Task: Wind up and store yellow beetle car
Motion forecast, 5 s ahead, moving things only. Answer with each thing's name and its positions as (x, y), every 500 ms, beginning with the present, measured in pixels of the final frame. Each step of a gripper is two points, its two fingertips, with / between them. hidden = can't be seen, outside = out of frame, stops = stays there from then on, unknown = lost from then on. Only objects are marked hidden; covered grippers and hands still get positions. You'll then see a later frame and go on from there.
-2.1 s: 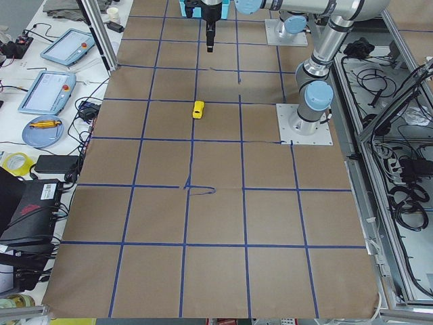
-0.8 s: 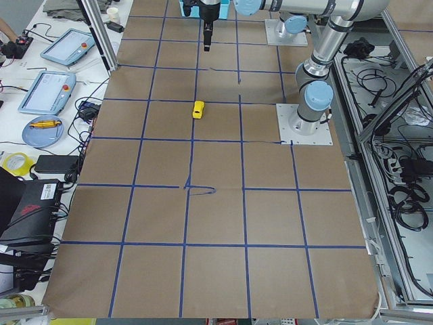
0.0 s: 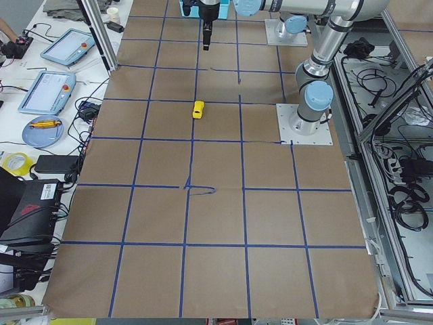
robot's left gripper: (206, 50)/(207, 36) (206, 51)/(207, 37) (205, 51)/(207, 37) (201, 56)/(213, 45) (200, 77)/(217, 71) (194, 95)/(211, 92) (189, 100)/(206, 100) (188, 103)/(205, 104) (189, 105)/(206, 105) (190, 108)/(207, 108) (193, 109)/(205, 110)

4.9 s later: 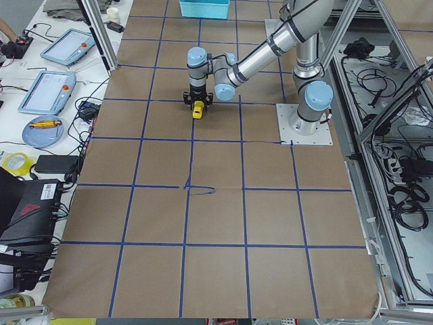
yellow beetle toy car: (198, 110) (198, 110) (197, 110) (197, 110) (197, 113) (196, 118) (195, 124) (195, 129) (196, 132) (197, 126) (208, 91)
robot's left gripper: (191, 109)/(207, 109) (194, 110)/(202, 110) (194, 110)/(202, 111) (194, 111)/(202, 111) (194, 112)/(202, 113) (193, 118)/(201, 118) (192, 123)/(200, 124) (192, 129)/(200, 130) (192, 132)/(201, 133) (189, 131)/(202, 133) (181, 129)/(199, 131)

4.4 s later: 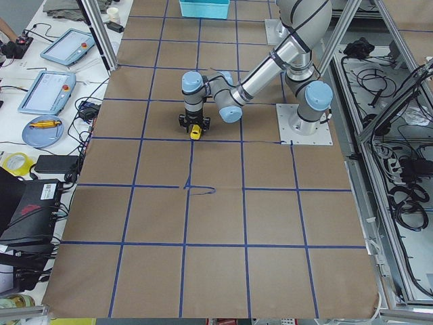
yellow beetle toy car: (196, 131) (207, 95) (218, 59) (224, 37) (227, 28) (229, 21) hidden hidden hidden hidden (229, 21)
robot's left gripper: (190, 132)/(202, 133) (181, 129)/(199, 132) (180, 127)/(198, 129) (178, 117)/(196, 114) (177, 101)/(190, 92) (185, 89)/(193, 76) (197, 67)/(202, 53) (202, 58)/(206, 44) stops
robot's right gripper: outside outside outside outside outside outside (221, 4)/outside (229, 7)/(217, 2) (232, 17)/(220, 12) (236, 19)/(225, 14) (238, 22)/(227, 17)

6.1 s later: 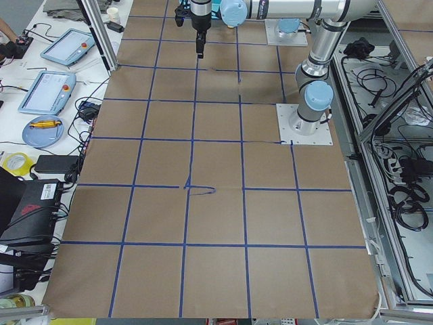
robot's right gripper: (236, 26)/(229, 23) (234, 27)/(227, 23) (231, 27)/(225, 24) (226, 20)/(221, 17) outside outside outside outside (205, 6)/(204, 3) (205, 4)/outside outside

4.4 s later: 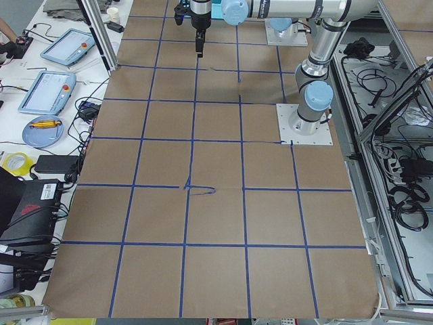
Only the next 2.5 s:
robot's right gripper: (205, 5)/(204, 1) outside outside outside outside outside

